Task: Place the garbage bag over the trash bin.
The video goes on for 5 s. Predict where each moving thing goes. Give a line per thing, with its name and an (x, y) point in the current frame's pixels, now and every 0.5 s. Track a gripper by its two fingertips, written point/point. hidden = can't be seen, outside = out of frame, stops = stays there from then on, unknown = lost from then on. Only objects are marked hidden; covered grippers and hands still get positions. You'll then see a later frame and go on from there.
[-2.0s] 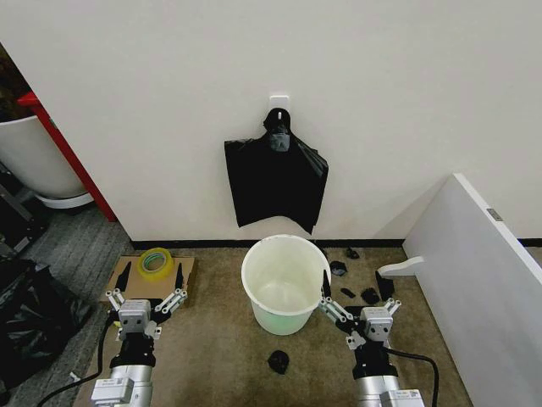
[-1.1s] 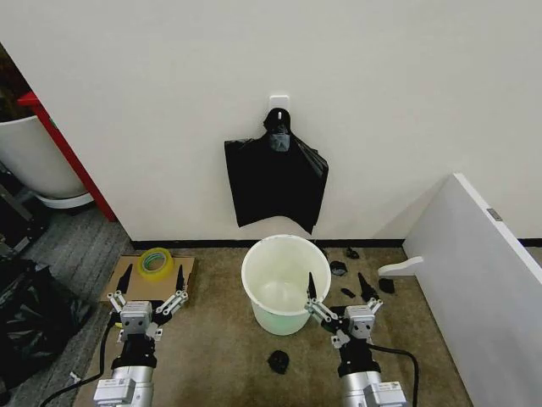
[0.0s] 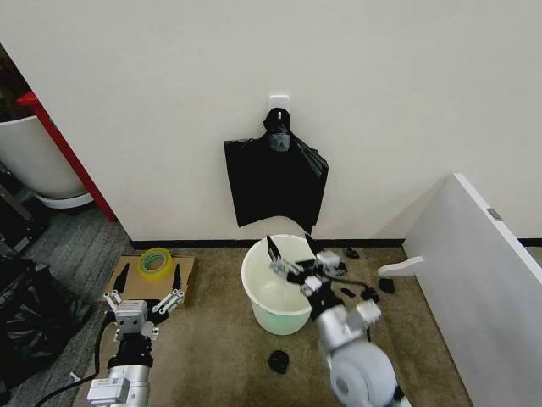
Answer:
black garbage bag: (277, 176) (277, 176) (277, 176) (277, 176) (277, 176) (277, 179) (278, 185) (278, 191) (278, 201) (277, 213) (276, 213)
robot's right gripper: (299, 228)/(269, 230) (285, 171)/(266, 158) (280, 160)/(261, 147) (287, 148)/(271, 137) (281, 141)/(276, 137) (277, 151)/(277, 151) (279, 196)/(278, 196) (285, 244)/(285, 244) (273, 283)/(273, 283) (275, 310)/(275, 310) (274, 315)/(274, 315)

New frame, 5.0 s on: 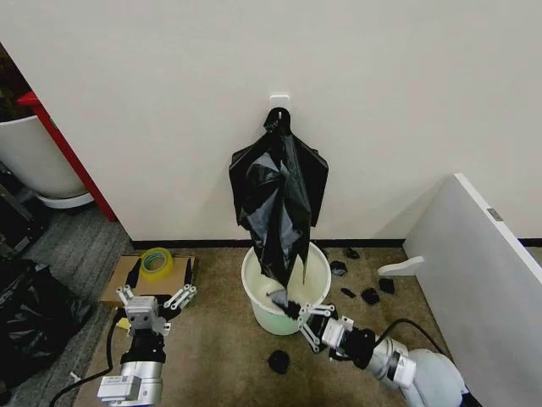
black garbage bag: (276, 213) (279, 206) (274, 205) (276, 205) (277, 205) (279, 204) (276, 197) (270, 194) stops
robot's left gripper: (139, 264)/(185, 263) (194, 203)/(238, 221) (211, 196)/(249, 216) (235, 190)/(268, 208) (250, 197)/(267, 205) (257, 200)/(257, 200) (248, 191)/(249, 191) (256, 191)/(256, 191) (255, 189)/(255, 189) (251, 188)/(251, 189) (250, 188)/(250, 188)
robot's right gripper: (274, 315)/(274, 315) (285, 267)/(285, 267) (271, 269)/(271, 269) (276, 266)/(276, 266) (279, 262)/(279, 262) (286, 257)/(286, 257) (339, 229)/(326, 236) (355, 214)/(322, 234) (325, 203)/(296, 219) (314, 199)/(288, 207) (300, 200)/(290, 202)

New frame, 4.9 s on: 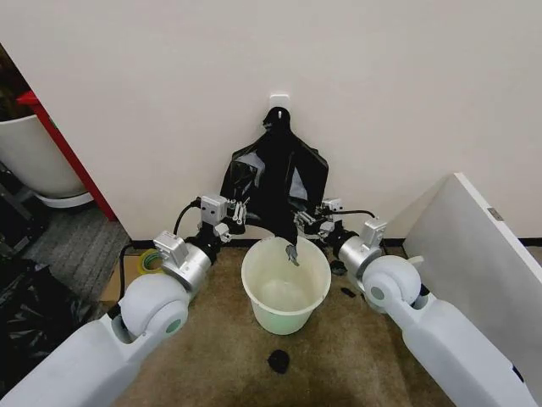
black garbage bag: (270, 192) (274, 194) (278, 197) (286, 205) (291, 219) (287, 245) (287, 254) (288, 257) (290, 258) (293, 261) (299, 264)
robot's left gripper: (250, 188)/(250, 188) (248, 190)/(249, 190) (259, 213)/(259, 213) (269, 223)/(269, 223) (273, 239)/(273, 239) (272, 235)/(273, 236) (269, 231)/(269, 231) (269, 230)/(269, 230) (270, 232)/(270, 232) (271, 236)/(271, 236) (275, 241)/(275, 241)
robot's right gripper: (300, 200)/(288, 203) (309, 203)/(309, 203) (335, 201)/(335, 201) (348, 206)/(348, 206) (346, 221)/(346, 221) (352, 235)/(340, 234) (355, 291)/(328, 291) (332, 295)/(309, 293) (327, 289)/(319, 288) (332, 276)/(332, 276) (346, 272)/(346, 272)

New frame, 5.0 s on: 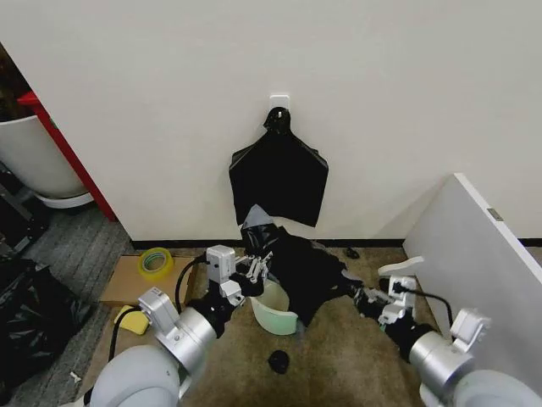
black garbage bag: (299, 265) (305, 250) (289, 234) (265, 229) (259, 237) (279, 241) (286, 254) (288, 270) (292, 279) (290, 287) (287, 296)
robot's left gripper: (275, 241)/(275, 242) (272, 228)/(272, 228) (261, 214)/(261, 214) (229, 185)/(229, 185) (241, 200)/(242, 200) (266, 197)/(266, 197) (270, 216)/(270, 216) (257, 253)/(257, 253) (249, 280)/(249, 280) (237, 306)/(237, 306) (234, 297)/(234, 297)
robot's right gripper: (345, 274)/(345, 274) (362, 226)/(362, 226) (342, 212)/(342, 212) (298, 192)/(298, 192) (294, 229)/(294, 229) (331, 225)/(330, 225) (337, 247)/(337, 247) (340, 274)/(340, 274) (352, 290)/(352, 290) (350, 308)/(350, 308) (344, 306)/(344, 306)

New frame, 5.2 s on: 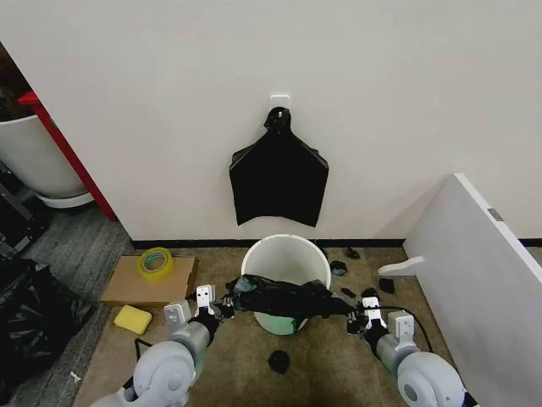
robot's left gripper: (234, 293)/(234, 292) (211, 291)/(228, 290) (194, 293)/(224, 295) (198, 265)/(229, 278) (203, 260)/(228, 281) (202, 259)/(224, 270) (207, 264)/(231, 282) (214, 267)/(239, 289) (216, 269)/(241, 292) stops
robot's right gripper: (344, 305)/(344, 305) (354, 306)/(339, 310) (363, 307)/(333, 320) (355, 297)/(324, 313) (351, 289)/(319, 309) (352, 286)/(320, 304) (333, 265)/(300, 286) (279, 272)/(251, 282) (260, 277)/(236, 283) (250, 278)/(242, 280) (235, 281)/(235, 281)

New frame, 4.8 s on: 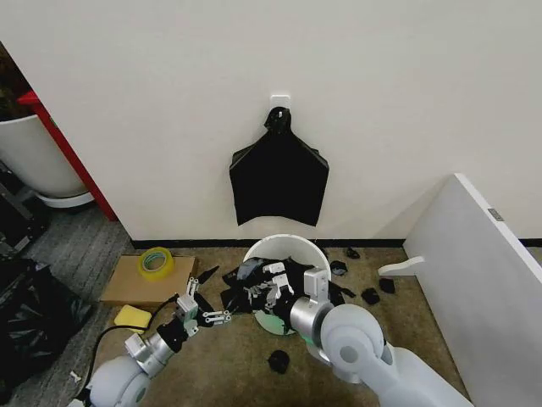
black garbage bag: (282, 293) (283, 291) (285, 290) (286, 290) (286, 290) (286, 290) (286, 290) (279, 282) (273, 274) (268, 274) (264, 281)
white plastic trash bin: (285, 284) (285, 284) (285, 284) (285, 284) (285, 284) (285, 284) (285, 284) (286, 278) (287, 272) (288, 277) (283, 285)
robot's left gripper: (217, 269)/(242, 293) (219, 270)/(244, 295) (217, 275)/(243, 301) (191, 266)/(223, 284) (158, 269)/(197, 276) (146, 275)/(186, 278) (157, 276)/(197, 282) (158, 272)/(198, 278) (164, 264)/(203, 269) (170, 261)/(208, 267) (175, 260)/(213, 265)
robot's right gripper: (240, 283)/(240, 283) (234, 269)/(233, 269) (261, 258)/(242, 264) (322, 216)/(292, 227) (321, 219)/(302, 232) (308, 235)/(293, 247) (298, 242)/(293, 246) (297, 239)/(297, 239) (324, 241)/(324, 242) (326, 259)/(326, 259) (319, 268)/(319, 268)

